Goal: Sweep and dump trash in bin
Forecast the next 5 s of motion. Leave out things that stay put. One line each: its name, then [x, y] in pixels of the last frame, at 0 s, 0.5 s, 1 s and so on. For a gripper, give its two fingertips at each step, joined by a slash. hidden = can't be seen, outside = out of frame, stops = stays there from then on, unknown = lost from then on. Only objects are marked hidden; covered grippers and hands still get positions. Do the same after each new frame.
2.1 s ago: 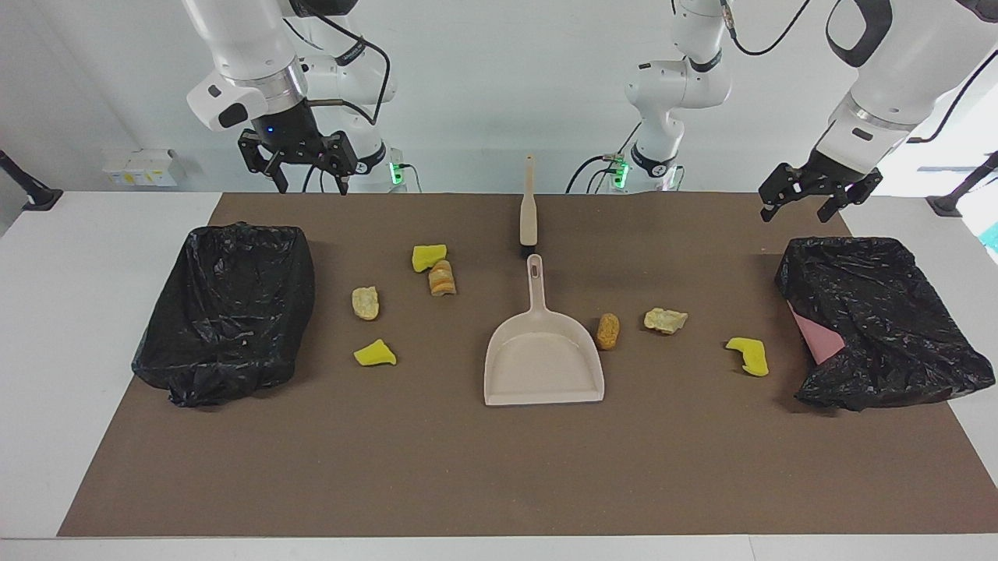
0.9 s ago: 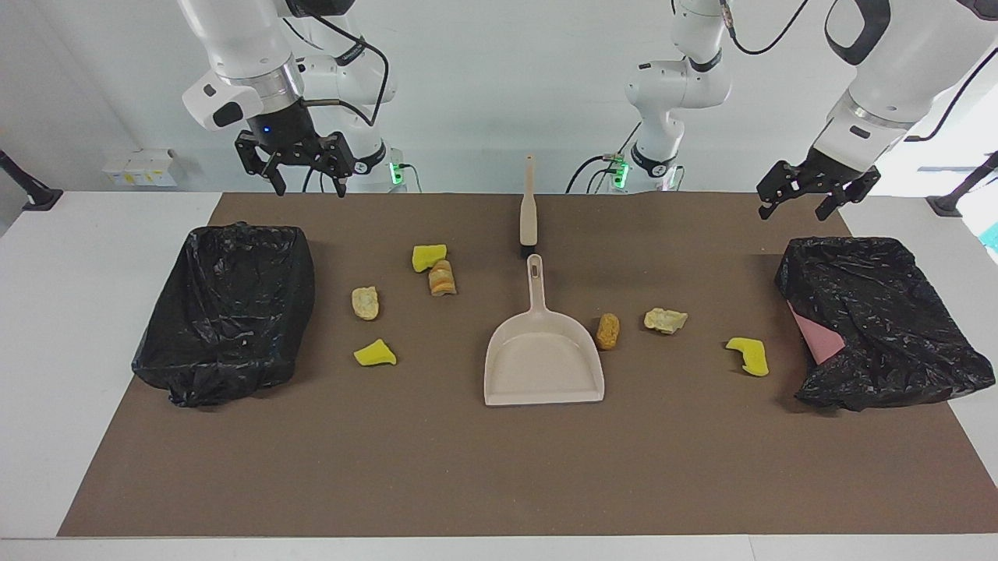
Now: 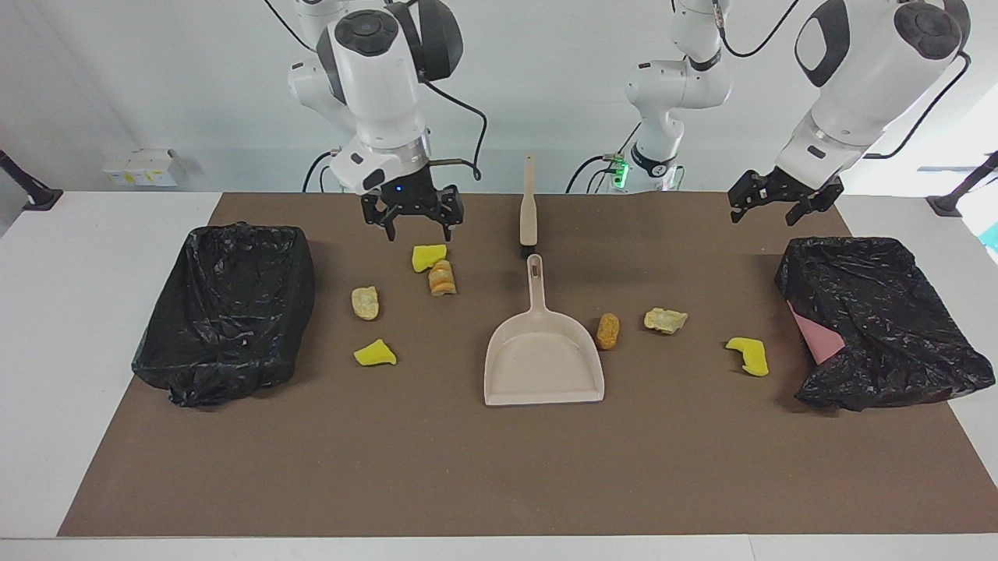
beige dustpan: [543, 349] [543, 349] [543, 349] [543, 350] [541, 354] [523, 369] [508, 361] [495, 345] [492, 337] [500, 334] [505, 330]
beige hand brush: [529, 212] [529, 212] hidden hidden hidden [529, 212] [529, 212] [528, 213] [563, 227] [631, 254] [710, 286]
robot's left gripper: [736, 219]/[787, 221] [671, 231]/[718, 238] [624, 224]/[664, 235] [588, 216]/[623, 231] [554, 189]/[587, 203] [520, 174]/[553, 186] [511, 183]/[543, 191] [519, 182]/[529, 184] [546, 189]/[556, 188] [606, 220]/[616, 216] [692, 251]/[703, 249]
robot's right gripper: [396, 238]/[447, 238] [472, 261]/[519, 261] [504, 283]/[548, 281] [514, 298]/[554, 295] [523, 301]/[537, 300] [494, 320]/[508, 317] [461, 316]/[473, 307] [430, 324]/[437, 311] [433, 326]/[438, 313] [446, 328]/[449, 315] [453, 325]/[455, 312]

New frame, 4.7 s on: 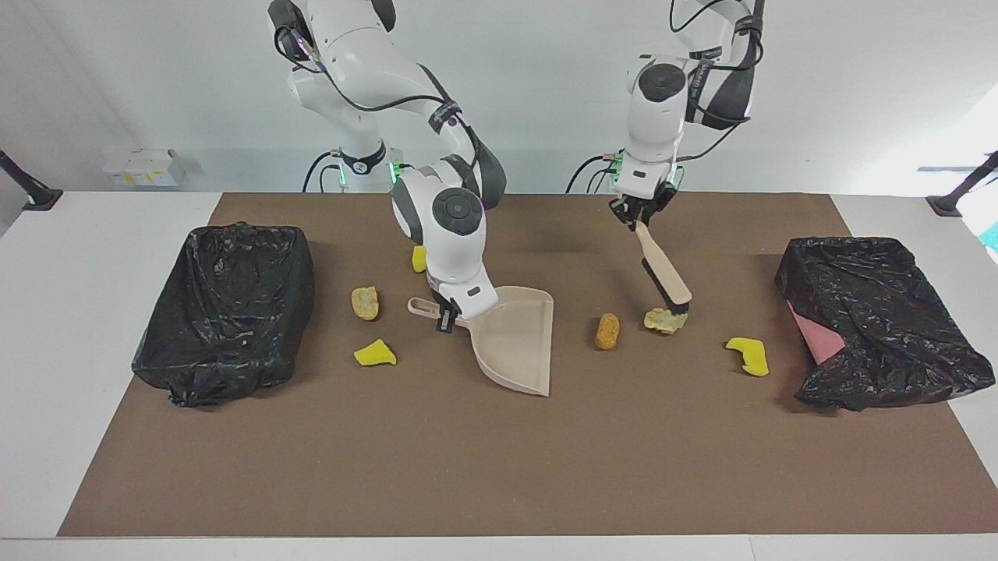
beige dustpan: [502, 333] [507, 327] [507, 324] [507, 324] [507, 323] [506, 323] [504, 325] [470, 324] [385, 304] [276, 276] [189, 268]
beige hand brush: [661, 266] [743, 299] [768, 324] [707, 329] [625, 315] [576, 304] [583, 300] [583, 275] [559, 246] [543, 233] [540, 232]
brown bread piece: [608, 330] [608, 330] [608, 330] [608, 330] [545, 324] [501, 321] [493, 325] [455, 326] [373, 309] [262, 283] [173, 273]
pale crumpled scrap: [666, 319] [666, 319] [666, 319] [664, 319] [597, 309] [545, 301] [521, 297] [482, 293] [406, 272] [300, 245] [214, 239]
yellow sponge piece: [748, 355] [748, 355] [748, 355] [688, 354] [603, 337] [543, 326] [526, 326] [491, 324] [409, 304] [299, 275] [211, 269]
robot's left gripper: [637, 231]/[647, 227] [722, 261]/[734, 259] [744, 292]/[755, 290] [684, 289]/[695, 287] [618, 277]/[629, 278] [542, 260]/[553, 262] [563, 263]/[573, 265] [579, 238]/[590, 238] [543, 208]/[554, 207] [525, 204]/[535, 204] [520, 207]/[546, 205]
robot's right gripper: [448, 327]/[451, 314] [452, 325]/[455, 312] [453, 323]/[455, 311] [453, 323]/[455, 310] [452, 322]/[454, 309] [452, 322]/[454, 309] [451, 323]/[453, 310] [421, 327]/[425, 314] [319, 310]/[323, 296] [209, 288]/[213, 274] [110, 270]/[115, 257]

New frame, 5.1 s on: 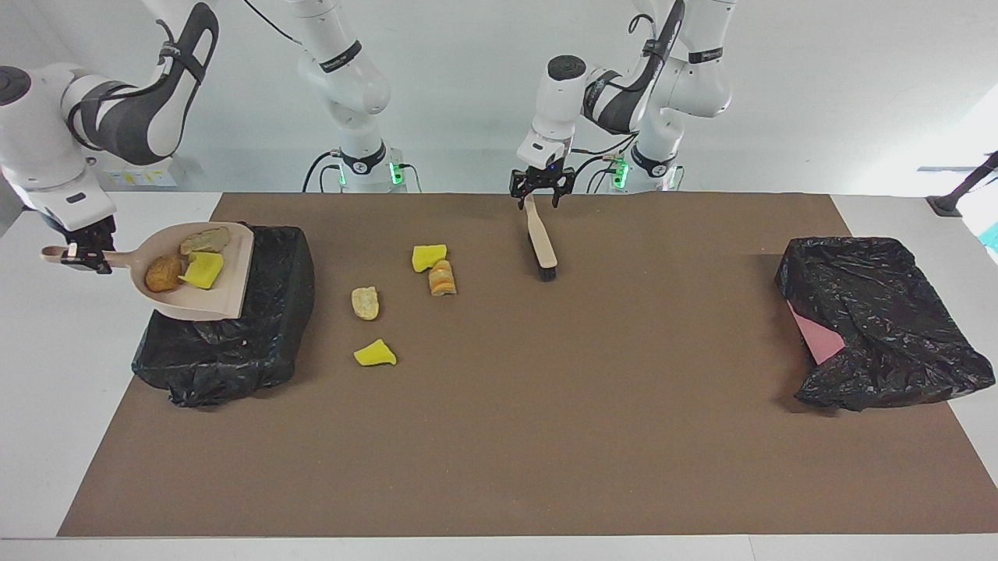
beige dustpan: [181, 268] [189, 277] [198, 274] [197, 264] [186, 251] [174, 236] [208, 247] [295, 296] [373, 341] [458, 374] [531, 380]
brown bread piece: [164, 273] [175, 279] [225, 280] [249, 279] [252, 288] stops
pale crumpled scrap: [206, 240] [212, 249] [235, 249] [257, 243] [263, 255] [256, 256] [249, 252] stops
yellow sponge piece: [203, 270] [214, 280] [256, 280] [271, 276] [273, 276] [268, 271] stops
robot's left gripper: [520, 208]/[550, 207] [546, 241]/[584, 238] [617, 269]/[660, 271] [655, 274]/[701, 275] [698, 271]/[743, 268] [761, 261]/[807, 259] [778, 235]/[829, 234] [779, 207]/[832, 208] [766, 199]/[817, 200] [758, 199]/[810, 201] [758, 205]/[811, 207]
robot's right gripper: [105, 271]/[111, 258] [112, 275]/[116, 261] [129, 264]/[133, 250] [135, 241]/[140, 228] [121, 217]/[128, 204] [104, 193]/[114, 181] [134, 197]/[145, 186] [228, 229]/[244, 221] [335, 282]/[352, 277] [446, 310]/[463, 309] [524, 317]/[539, 317]

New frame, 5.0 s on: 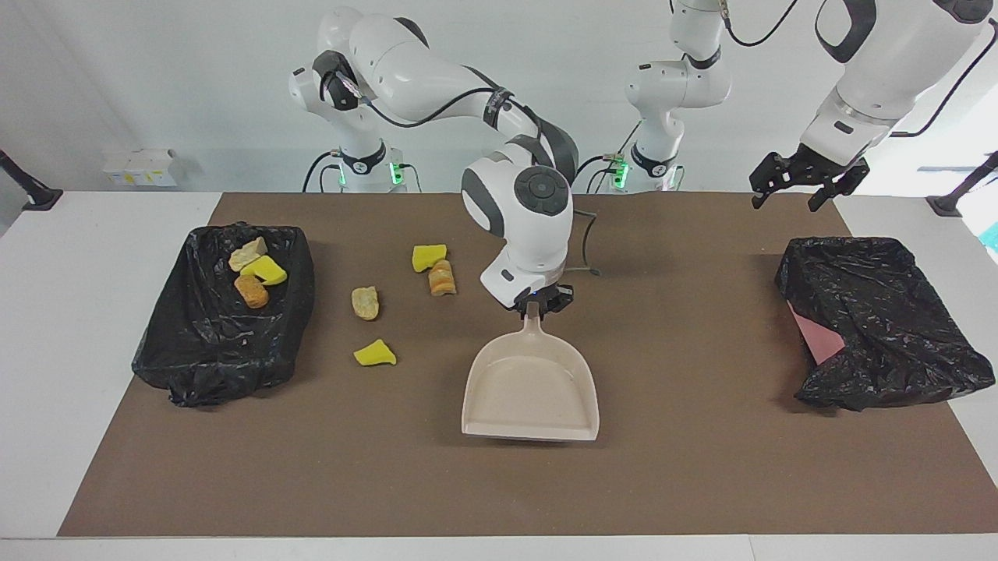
beige dustpan: [530, 380] [553, 373] stops
beige hand brush: hidden hidden hidden hidden [540, 232] [540, 232] [540, 232] [540, 232] [540, 232] [537, 230] [500, 220]
robot's left gripper: [758, 205]/[811, 206] [768, 216]/[823, 219] [768, 226]/[824, 229] [765, 226]/[821, 231] [717, 255]/[771, 264] [630, 305]/[679, 315] [560, 315]/[606, 321] [530, 317]/[571, 320] [540, 317]/[553, 318] [549, 319]/[556, 319] [545, 320]/[565, 321]
robot's right gripper: [522, 317]/[538, 318] [543, 315]/[557, 315] [545, 317]/[560, 316] [527, 311]/[560, 311] [506, 250]/[554, 249] [501, 204]/[543, 201] [501, 199]/[537, 193] [509, 204]/[541, 198] [518, 205]/[532, 202] [522, 203]/[531, 201] [493, 185]/[503, 185]

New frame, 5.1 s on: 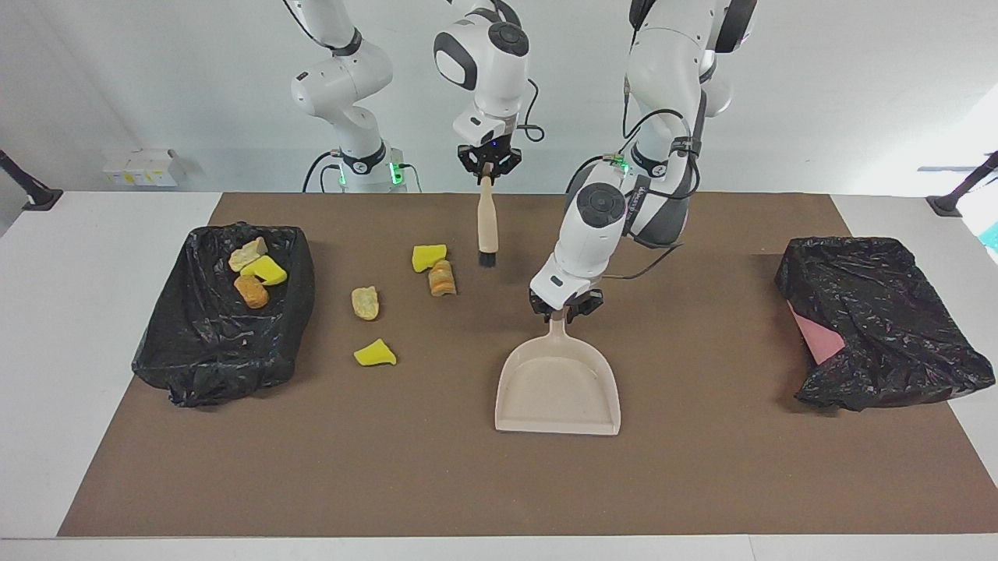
beige dustpan: [557, 377] [569, 370] [584, 361] [589, 324] [595, 298] [574, 297] [562, 307] [556, 310] [552, 312] [548, 313] [533, 309]
beige hand brush: [487, 217] [449, 222] [417, 224] [440, 239] [444, 282] [442, 297] [452, 302] [488, 280] [477, 281] [405, 300] [343, 291]
yellow sponge piece: [429, 256] [429, 256] [429, 256] [442, 265] [451, 305] [458, 318] [475, 322] [526, 310] [551, 305] [546, 308] [532, 304]
striped croissant piece: [441, 277] [441, 277] [441, 277] [448, 288] [469, 325] [483, 334] [497, 337] [518, 336] [529, 337] [525, 340] [509, 335]
robot's left gripper: [546, 320]/[567, 320] [551, 319]/[565, 319] [592, 305]/[606, 309] [623, 272]/[636, 281] [648, 264]/[656, 275] [624, 271]/[629, 282] [611, 281]/[617, 292] [600, 280]/[607, 291] [596, 283]/[602, 294] [597, 284]/[603, 295] [581, 283]/[586, 294]
robot's right gripper: [479, 183]/[490, 184] [416, 202]/[426, 206] [431, 190]/[439, 196] [468, 209]/[476, 215] [467, 249]/[476, 254] [445, 255]/[456, 256] [433, 263]/[444, 261] [460, 249]/[469, 245] [462, 240]/[472, 236] [388, 261]/[399, 261] [344, 246]/[356, 248]

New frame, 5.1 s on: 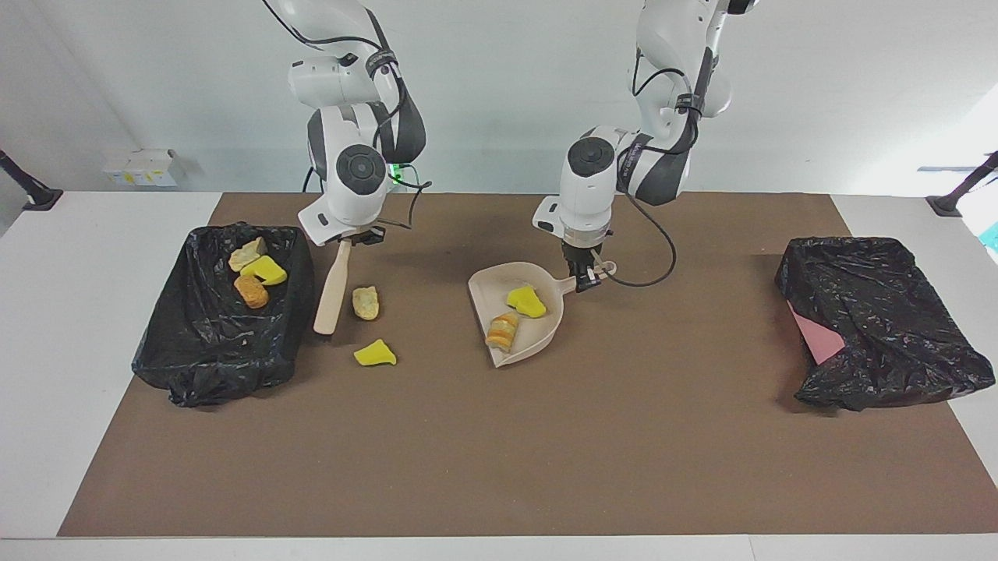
beige dustpan: [527, 307] [524, 287] [524, 288] [516, 297] [521, 311] [535, 312] [537, 309] [532, 310] [518, 309] [522, 314] [532, 323]
beige hand brush: [334, 282] [340, 277] [408, 279] [467, 259] [444, 275] [366, 317] [347, 334] [385, 335] [463, 304] [474, 293] [469, 284]
yellow sponge piece: [526, 301] [524, 281] [524, 280] [525, 291] [531, 305] [547, 302] [550, 299] [545, 301] [530, 301] [529, 308] [536, 318]
striped croissant piece: [502, 332] [504, 313] [504, 313] [493, 322] [500, 337] [519, 340] [521, 338] [515, 338] [513, 342] [519, 347] [526, 357]
small bread piece: [365, 302] [365, 302] [429, 302] [490, 292] [500, 302] [515, 303] [517, 300] [512, 301] [499, 297] [502, 299] [508, 307]
yellow sponge wedge: [376, 354] [376, 354] [376, 354] [376, 354] [376, 354] [376, 354] [389, 352] [414, 349] [488, 320] [504, 319] [508, 329]
robot's left gripper: [574, 280]/[580, 291] [566, 255]/[573, 265] [567, 254]/[574, 265] [559, 268]/[565, 278] [565, 280]/[572, 290] [583, 272]/[591, 282] [583, 273]/[591, 283] [577, 273]/[584, 283] [561, 274]/[568, 284] [569, 285]/[575, 296] [586, 301]/[592, 312]
robot's right gripper: [342, 240]/[353, 242] [343, 234]/[354, 236] [398, 239]/[409, 238] [454, 221]/[464, 218] [434, 232]/[445, 230] [344, 274]/[357, 274] [331, 292]/[344, 291] [364, 293]/[375, 290] [440, 262]/[450, 258] [448, 257]/[458, 253] [449, 240]/[460, 238]

